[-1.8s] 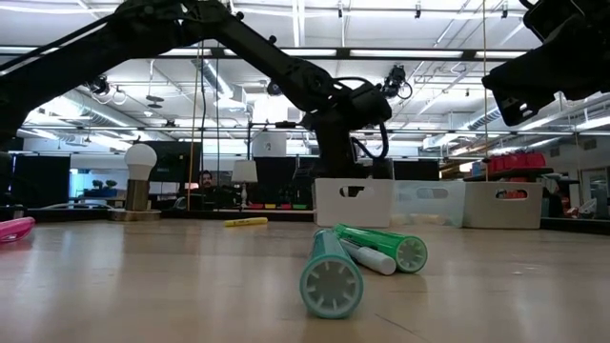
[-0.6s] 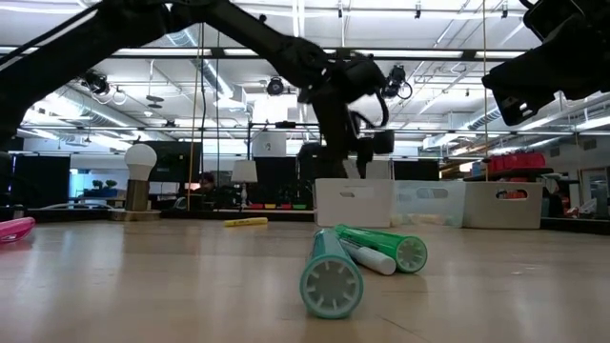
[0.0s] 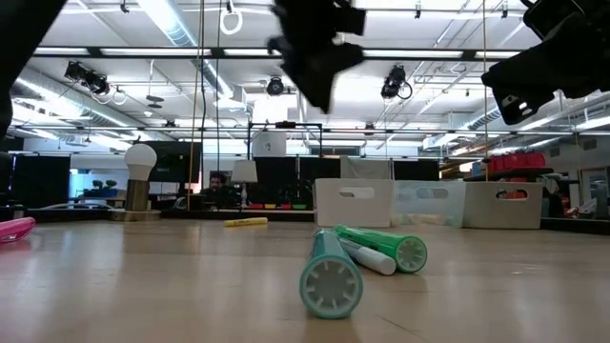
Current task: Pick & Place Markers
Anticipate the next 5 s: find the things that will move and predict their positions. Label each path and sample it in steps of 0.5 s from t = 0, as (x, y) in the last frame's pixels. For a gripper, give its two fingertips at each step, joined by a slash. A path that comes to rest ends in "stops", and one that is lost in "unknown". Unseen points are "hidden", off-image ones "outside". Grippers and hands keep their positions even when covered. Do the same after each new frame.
pink pen: (12, 230) (12, 230) (12, 230) (12, 230) (5, 236) (16, 234) (126, 215) (329, 91) (417, 14) (416, 10) (466, 24)
robot's left gripper: (319, 106)/(331, 113) (215, 54)/(223, 57) (69, 95)/(80, 102) outside outside/(11, 225) outside/(29, 243) (110, 223)/(118, 223) (395, 101)/(400, 96) outside outside (416, 3)/outside
robot's right gripper: (489, 76)/(483, 82) (487, 70)/(481, 76) (484, 67)/(478, 72) (484, 66)/(478, 72) (484, 66)/(478, 72) (481, 68)/(475, 73) (480, 69)/(475, 75) (480, 88)/(473, 94) outside/(430, 22) outside (449, 15)/(449, 17)

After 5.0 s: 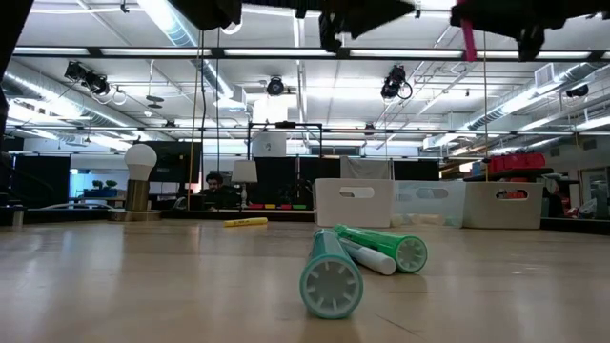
pink pen: (466, 24) (473, 95) (488, 164) hidden hidden hidden hidden hidden hidden hidden hidden
robot's left gripper: (416, 3)/outside (393, 60)/(421, 44) (393, 60)/(421, 44) (393, 61)/(421, 45) (394, 60)/(421, 44) (394, 60)/(421, 44) (394, 60)/(421, 44) (380, 32)/(407, 13) (313, 55)/(338, 33) (274, 153)/(305, 139) (315, 213)/(352, 195)
robot's right gripper: (449, 15)/(449, 17) (487, 99)/(488, 99) (475, 164)/(476, 164) (476, 196)/(478, 195) (478, 205)/(482, 204) (478, 205)/(483, 204) (474, 203)/(484, 200) (450, 131)/(457, 133) (509, 101)/(498, 109) (467, 136)/(458, 143) (458, 140)/(440, 157)

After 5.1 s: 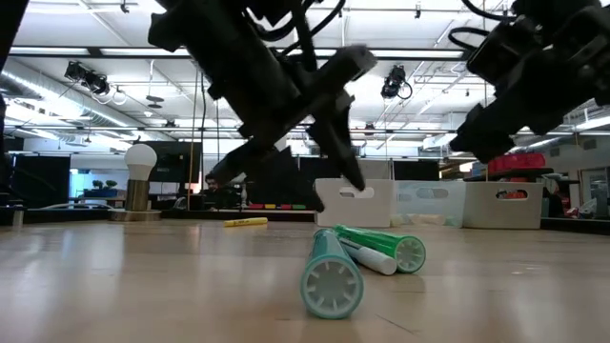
green marker: (382, 246) (382, 245) (381, 245) (379, 245) (378, 245) (377, 245) (377, 245) (378, 244) (379, 241) (381, 238) (391, 236)
teal marker: (331, 272) (327, 272) (323, 272) (324, 272) (333, 272) (334, 272) (334, 272) (336, 272) (348, 272) (359, 272) (375, 272)
white marker with black cap: (358, 252) (356, 252) (354, 252) (356, 252) (355, 252) (354, 252) (354, 252) (352, 251) (344, 248) (337, 246) (342, 244)
robot's left gripper: (321, 211)/(360, 190) (322, 221)/(366, 191) (330, 228)/(374, 197) (351, 215)/(390, 184) (339, 189)/(358, 175) (370, 212)/(371, 212) (363, 204)/(363, 204) (357, 230)/(357, 230) (405, 168)/(405, 168) (325, 184)/(329, 183) (340, 220)/(347, 217)
robot's right gripper: (472, 130)/(451, 150) (494, 105)/(469, 125) (495, 106)/(468, 125) (498, 115)/(472, 133) (488, 119)/(465, 136) (488, 119)/(465, 136) (487, 120)/(465, 137) (482, 121)/(461, 137) (481, 122)/(460, 138) (482, 163)/(466, 173) (464, 160)/(445, 174)

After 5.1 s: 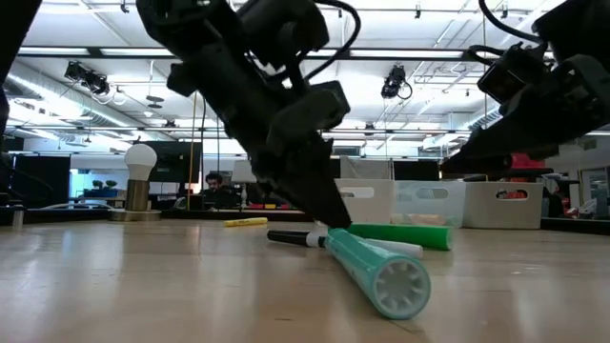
green marker: (395, 235) (425, 232) (465, 231) (460, 186) (447, 166) (425, 174) (427, 196) (428, 218) stops
teal marker: (378, 272) (350, 272) (314, 272) (344, 272) (350, 272) (327, 272) stops
white marker with black cap: (345, 244) (359, 241) (376, 239) (393, 237) (412, 236) (433, 235) (457, 234) (482, 233) (513, 232) (546, 232) (583, 234)
white plastic bin: (354, 203) (354, 203) (354, 203) (354, 203) (354, 203) (354, 203) (346, 203) (337, 203) stops
clear plastic bin: (428, 203) (428, 203) (428, 203) (428, 203) (428, 203) (428, 203) (421, 203) (415, 203) stops
robot's left gripper: (342, 227)/(347, 225) (396, 186)/(396, 186) (407, 128)/(408, 128) (378, 156)/(379, 156) (376, 155)/(377, 154) (376, 155)/(378, 154) (376, 155)/(378, 154) (376, 155)/(378, 154) (377, 153)/(379, 153) stops
robot's right gripper: (460, 156)/(441, 171) (460, 185)/(442, 195) (434, 243)/(435, 236) (449, 237)/(449, 237) (405, 138)/(408, 139) (401, 191)/(405, 191) (404, 199)/(409, 199) (405, 212)/(414, 211) (391, 165)/(406, 164) (448, 98)/(451, 103) (555, 217)/(572, 213)

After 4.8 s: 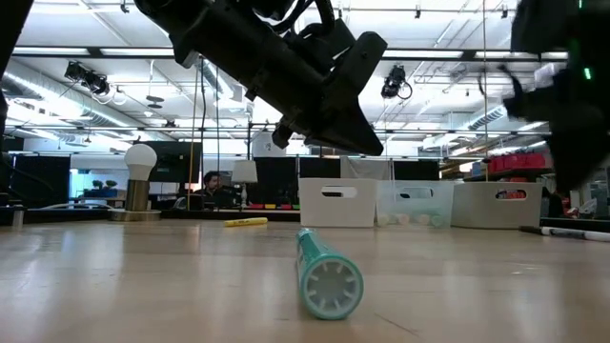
white marker with black cap: (571, 233) (600, 234) (603, 233) (605, 232) (599, 232) (599, 232) (597, 232) (594, 232) (589, 232) (517, 228) (432, 198)
robot's left gripper: (379, 151)/(380, 151) (379, 150)/(381, 150) (380, 150)/(381, 150) (380, 149)/(382, 148) (380, 148)/(382, 148) (380, 149)/(382, 148) (380, 149)/(382, 148) (380, 149)/(382, 148) (380, 150)/(381, 149) (362, 129)/(363, 129) (343, 129)/(355, 122)
robot's right gripper: (559, 189)/(571, 186) (567, 241)/(583, 234) (550, 218)/(559, 212) outside outside (586, 208)/(586, 207) (607, 229)/(586, 210) (606, 240)/(598, 232) (594, 241)/(593, 239) (513, 233)/(512, 233) (412, 196)/(412, 197)

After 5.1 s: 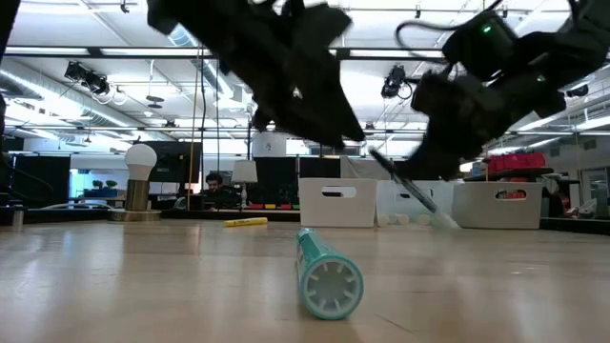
white marker with black cap: (415, 191) (394, 114) (366, 100) (339, 87) (344, 151) hidden hidden hidden hidden hidden hidden
robot's left gripper: (344, 146)/(361, 137) (378, 123)/(410, 109) (396, 97)/(402, 94) (340, 87)/(344, 85) (344, 153)/(347, 152) (345, 193)/(349, 192) (343, 201)/(349, 200) (348, 181)/(362, 174) (294, 114)/(305, 116) (219, 163)/(233, 169) (235, 210)/(261, 211)
robot's right gripper: (398, 180)/(398, 181) (376, 78)/(376, 80) (379, 75)/(377, 81) (413, 48)/(406, 62) (427, 40)/(419, 52) (432, 49)/(425, 61) (432, 47)/(425, 59) (432, 48)/(425, 59) (430, 56)/(423, 66) (430, 61)/(423, 71) (430, 61)/(423, 71)

